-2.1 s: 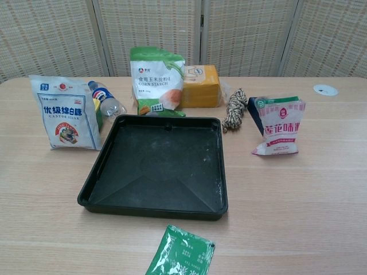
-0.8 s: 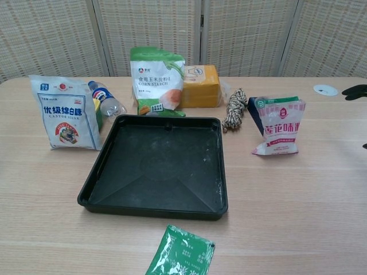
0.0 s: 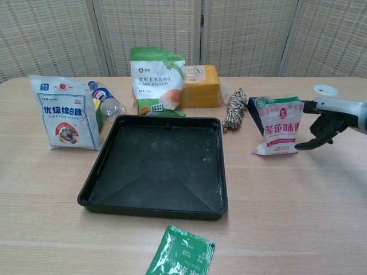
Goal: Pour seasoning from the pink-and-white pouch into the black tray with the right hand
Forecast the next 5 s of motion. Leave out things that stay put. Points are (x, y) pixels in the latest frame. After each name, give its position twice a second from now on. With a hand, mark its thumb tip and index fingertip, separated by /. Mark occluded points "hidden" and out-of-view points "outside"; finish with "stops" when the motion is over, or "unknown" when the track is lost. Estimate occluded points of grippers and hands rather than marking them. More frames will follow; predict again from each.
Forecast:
pink-and-white seasoning pouch: (279, 126) (272, 129) (272, 131) (259, 128) (239, 131) (235, 137) (233, 141) stops
right robot hand: (295, 147)/(282, 109) (278, 145)/(271, 116) (269, 130)/(272, 115) (256, 123)/(260, 111) (236, 130)/(241, 116) (236, 141)/(237, 122) (248, 150)/(240, 121) (265, 155)/(247, 114) (276, 157)/(251, 119) (261, 164)/(238, 125) (248, 164)/(234, 130)

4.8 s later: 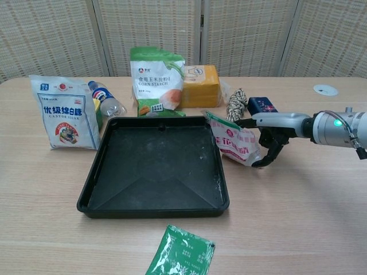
pink-and-white seasoning pouch: (233, 142) (237, 142) (242, 143) (239, 115) (216, 97) (197, 107) (191, 115) (189, 119) (193, 122) (198, 121) (210, 121)
right robot hand: (252, 166)/(232, 127) (241, 162)/(237, 134) (240, 161)/(241, 136) (236, 136)/(237, 110) (223, 116)/(209, 91) (209, 120)/(189, 101) (205, 118)/(183, 109) (202, 118)/(180, 114) (205, 119)/(183, 117) (209, 119)/(187, 114) (220, 129)/(203, 112)

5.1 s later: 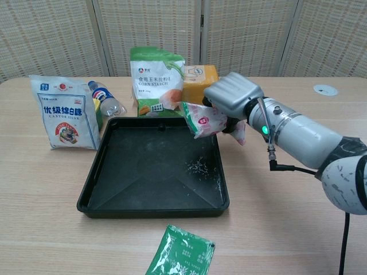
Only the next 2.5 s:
pink-and-white seasoning pouch: (213, 121) (236, 113) (242, 128) (234, 137) stops
right robot hand: (223, 131)/(206, 112) (231, 128)/(235, 104) (238, 139)/(240, 115) (237, 146)/(232, 117) (253, 138)/(248, 108) (292, 135)/(296, 120)

